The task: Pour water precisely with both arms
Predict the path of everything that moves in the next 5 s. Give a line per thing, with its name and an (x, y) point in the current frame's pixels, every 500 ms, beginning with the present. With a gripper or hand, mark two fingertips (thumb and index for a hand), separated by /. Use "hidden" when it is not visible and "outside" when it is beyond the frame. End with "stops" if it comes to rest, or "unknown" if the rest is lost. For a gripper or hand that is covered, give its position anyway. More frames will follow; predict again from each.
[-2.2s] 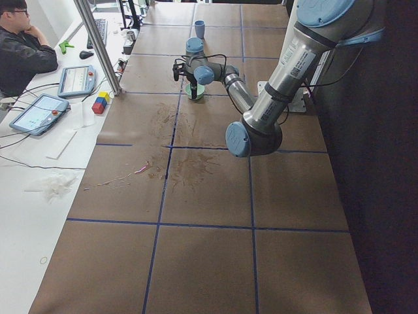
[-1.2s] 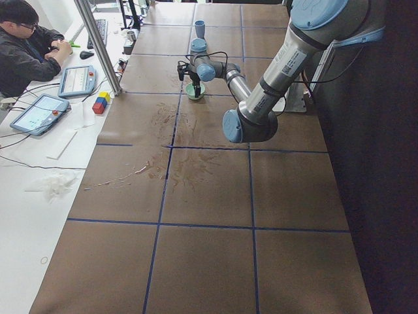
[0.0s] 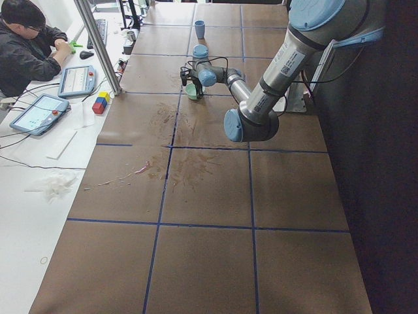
light green bowl: (194, 91) (194, 92) (190, 94) (185, 96) hidden hidden hidden hidden hidden hidden hidden
robot's left gripper: (199, 99)/(198, 96) (199, 97)/(199, 97) (195, 94)/(195, 94) (188, 101)/(188, 101) (183, 124)/(183, 124) (188, 154)/(188, 154) (193, 179)/(193, 178) (190, 186)/(190, 185) (188, 183)/(188, 183) (190, 182)/(190, 182) (191, 183)/(191, 181)

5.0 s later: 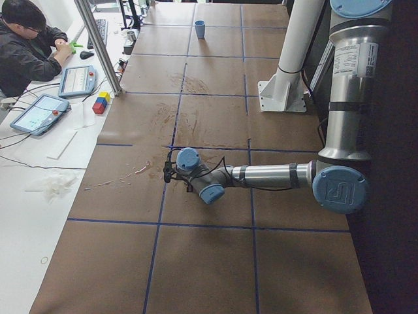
human hand (in image) on the left: (57, 46)/(63, 46) (57, 46)/(63, 46) (57, 46)/(63, 46) (57, 46)/(63, 46) (57, 46)/(63, 46) (57, 47)/(62, 46) (57, 47)/(62, 47) (52, 50)/(57, 51) (40, 43)/(42, 43) (32, 27)/(29, 22) (32, 30)/(30, 25)
human hand (in image) on the right: (62, 43)/(69, 44) (62, 43)/(69, 44) (62, 43)/(69, 44) (62, 43)/(69, 43) (62, 43)/(69, 43) (62, 43)/(69, 44) (62, 44)/(69, 44) (61, 44)/(68, 44) (53, 46)/(60, 45) (41, 49)/(47, 46) (42, 49)/(47, 47)
robot's left gripper: (191, 183)/(191, 181) (191, 186)/(191, 177) (186, 196)/(190, 177) (177, 217)/(184, 197) (180, 220)/(186, 197) (189, 225)/(193, 202) (189, 228)/(193, 204) (188, 227)/(192, 203) (189, 227)/(193, 203) (189, 227)/(193, 204) (192, 230)/(196, 206)

